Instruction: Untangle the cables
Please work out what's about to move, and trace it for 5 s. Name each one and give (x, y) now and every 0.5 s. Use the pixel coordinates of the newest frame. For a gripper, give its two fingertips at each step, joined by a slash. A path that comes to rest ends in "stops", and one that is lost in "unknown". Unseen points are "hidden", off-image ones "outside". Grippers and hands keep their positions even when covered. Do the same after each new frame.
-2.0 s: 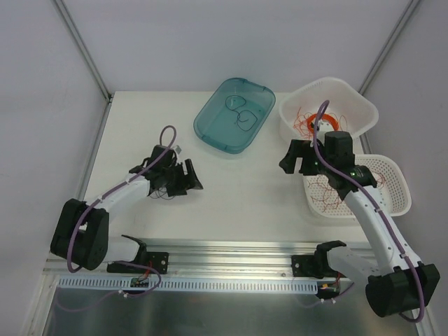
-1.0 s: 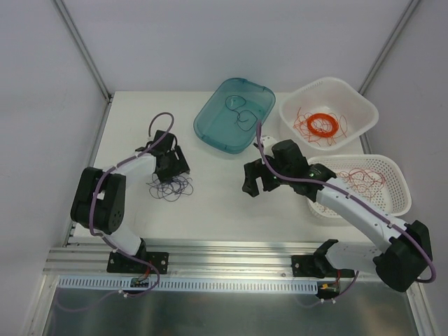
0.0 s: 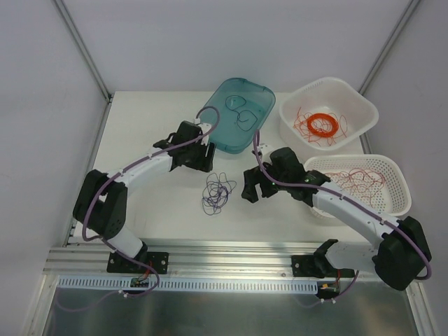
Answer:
thin dark purple cable: (218, 192) (218, 192) (218, 193) (218, 195) (221, 185) (224, 170) (198, 139) (126, 91) (144, 75) (173, 64) (202, 54)
thin dark purple cable: (217, 195) (217, 195) (217, 196) (218, 199) (231, 195) (248, 188) (267, 193) (269, 198) stops
thin dark looped cable: (216, 197) (216, 197) (216, 197) (218, 201) (232, 195) (250, 186) (268, 189) (265, 192) stops
robot's left gripper: (199, 163)/(212, 168) (209, 168)/(216, 174) (212, 176)/(217, 180) (216, 179)/(217, 180) (213, 170)/(214, 170) (179, 146)/(180, 146) (137, 107)/(138, 107) (107, 73)/(109, 73) (130, 34)/(131, 33) (167, 14)/(168, 14) (177, 11)/(177, 11)
robot's right gripper: (242, 195)/(259, 186) (238, 194)/(255, 185) (236, 193)/(252, 185) (225, 197)/(242, 192) (224, 198)/(235, 195) (254, 188)/(254, 188) (272, 190)/(274, 190) (285, 202)/(289, 202) (272, 185)/(290, 185) (272, 181)/(292, 180) (270, 181)/(290, 181)

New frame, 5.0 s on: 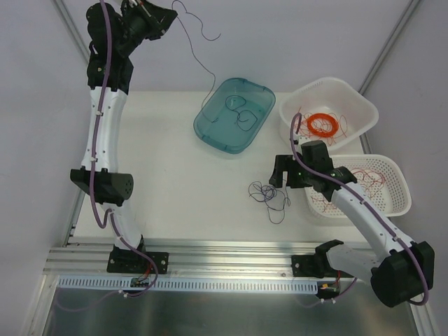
thin dark purple cable: (199, 55) (223, 75) (229, 112) (230, 126) stops
thin dark purple cable: (270, 199) (270, 199) (270, 199) (270, 199) (268, 195) (264, 187) (257, 183) (254, 183) (241, 178) (233, 176) (227, 170)
thin dark looped cable: (265, 192) (265, 192) (265, 192) (265, 192) (264, 190) (262, 187) (257, 187) (254, 186) (246, 183) (236, 184) (237, 183)
robot's left gripper: (176, 11)/(177, 11) (208, 34)/(209, 34) (215, 97)/(224, 95) (215, 130)/(234, 134) (213, 167)/(231, 174) (220, 168)/(238, 179) (233, 159)/(248, 172) (248, 162)/(251, 164) (237, 154)/(238, 155) (230, 151)/(231, 151) (224, 137)/(225, 137)
robot's right gripper: (270, 181)/(290, 181) (270, 182)/(289, 181) (270, 182)/(289, 181) (273, 186)/(288, 185) (276, 193)/(278, 193) (266, 162)/(266, 162) (259, 165)/(259, 165) (256, 168)/(256, 168) (257, 173)/(269, 168) (241, 180)/(253, 177) (232, 187)/(245, 184)

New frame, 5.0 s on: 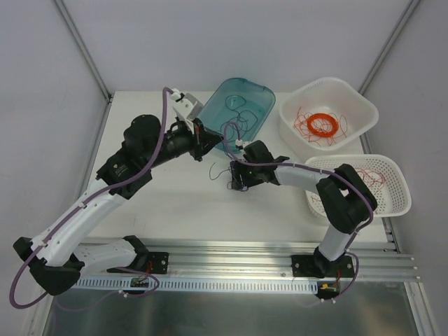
thin dark purple cable: (227, 170) (212, 152) (168, 152) (143, 155) (173, 154) (215, 163) (235, 175) (231, 172) (225, 169) (204, 152) (148, 139)
thin dark looped cable: (237, 183) (262, 183) (215, 192) (148, 191) (145, 188) (225, 196) (261, 200) (261, 201) (264, 203) (274, 188) (305, 163)
robot's left gripper: (223, 135)/(224, 136) (177, 111)/(178, 112) (117, 96)/(119, 96) (134, 102)/(135, 103) (208, 102)/(209, 103) (224, 89)/(225, 90) (218, 126)/(218, 126) (211, 125)/(212, 126) (207, 122)/(208, 123) (120, 89)/(122, 89) (76, 102)/(78, 102)
robot's right gripper: (232, 187)/(245, 183) (255, 179)/(266, 179) (266, 181)/(279, 183) (260, 185)/(273, 185) (247, 174)/(260, 172) (249, 170)/(263, 168) (251, 186)/(266, 184) (264, 195)/(277, 196) (272, 199)/(274, 199) (287, 190)/(287, 190) (324, 150)/(324, 150)

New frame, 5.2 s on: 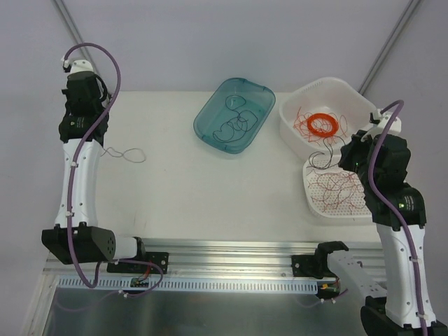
thin dark purple cable: (114, 140) (128, 113) (156, 89) (183, 77) (195, 94) (207, 111) (217, 126) stops
thin dark looped cable: (325, 153) (294, 162) (273, 175) (262, 181) (260, 173) (258, 164) (255, 152) (241, 123) (240, 126) stops
robot's left gripper: (79, 109)/(80, 108) (103, 89)/(104, 89) (134, 37)/(135, 37) (172, 25)/(173, 25) (206, 50)/(207, 50) (203, 94)/(223, 94) (168, 154)/(191, 155) (156, 180)/(179, 179) (157, 182)/(180, 181) (154, 182)/(177, 181) (140, 177)/(165, 174)
robot's right gripper: (344, 147)/(344, 147) (304, 150)/(304, 150) (284, 166)/(284, 166) (271, 172)/(271, 172) (272, 173)/(272, 173) (270, 172)/(270, 172) (265, 137)/(265, 137) (243, 102)/(256, 106) (249, 115)/(266, 120) (288, 137)/(314, 137) (329, 177)/(359, 182)

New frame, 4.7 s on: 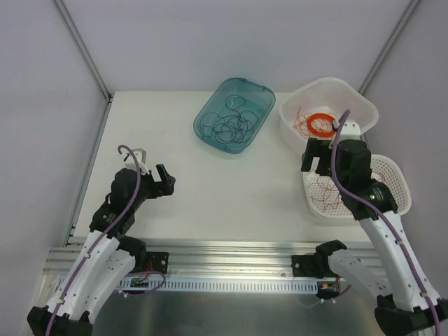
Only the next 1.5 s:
robot's left gripper: (150, 180)/(174, 178) (132, 177)/(158, 174) (112, 193)/(138, 191) (112, 200)/(137, 196)
robot's right gripper: (304, 155)/(332, 156) (340, 186)/(371, 193) (369, 213)/(401, 225) (369, 220)/(400, 232)

